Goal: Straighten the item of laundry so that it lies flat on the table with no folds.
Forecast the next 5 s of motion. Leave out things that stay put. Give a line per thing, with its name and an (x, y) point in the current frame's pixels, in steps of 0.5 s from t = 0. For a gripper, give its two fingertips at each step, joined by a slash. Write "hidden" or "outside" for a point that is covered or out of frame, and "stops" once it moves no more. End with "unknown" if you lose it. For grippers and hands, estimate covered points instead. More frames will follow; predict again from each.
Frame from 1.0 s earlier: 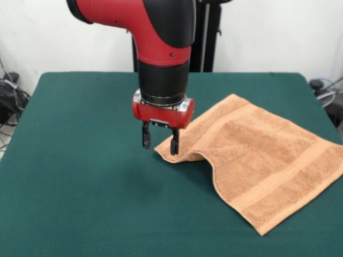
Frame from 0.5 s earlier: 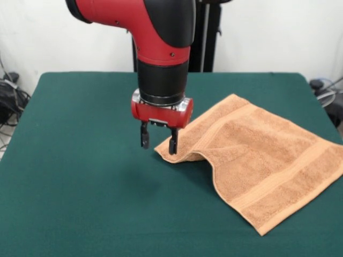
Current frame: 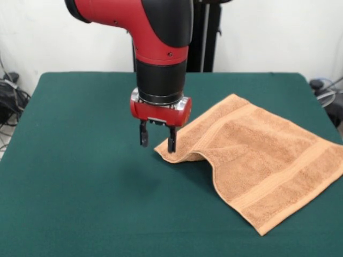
gripper: (169, 153)/(148, 148) (171, 148)/(152, 144) (176, 142)/(156, 138) (180, 144)/(161, 140) (181, 148)/(163, 144) (184, 149)/(166, 146) (184, 150)/(166, 147) (184, 151)/(166, 148) (184, 152)/(166, 148) (176, 151)/(176, 151) (175, 151)/(175, 150)

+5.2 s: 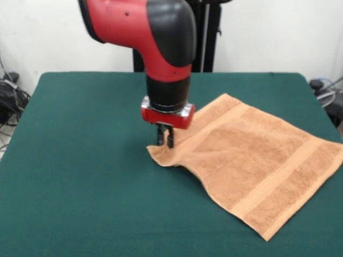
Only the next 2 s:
orange towel: (247, 158) (200, 155) (193, 155) stops
gripper: (168, 148)/(167, 148) (123, 136)/(122, 136) (115, 131)/(99, 126) (116, 131)/(99, 127) (107, 125)/(88, 121)

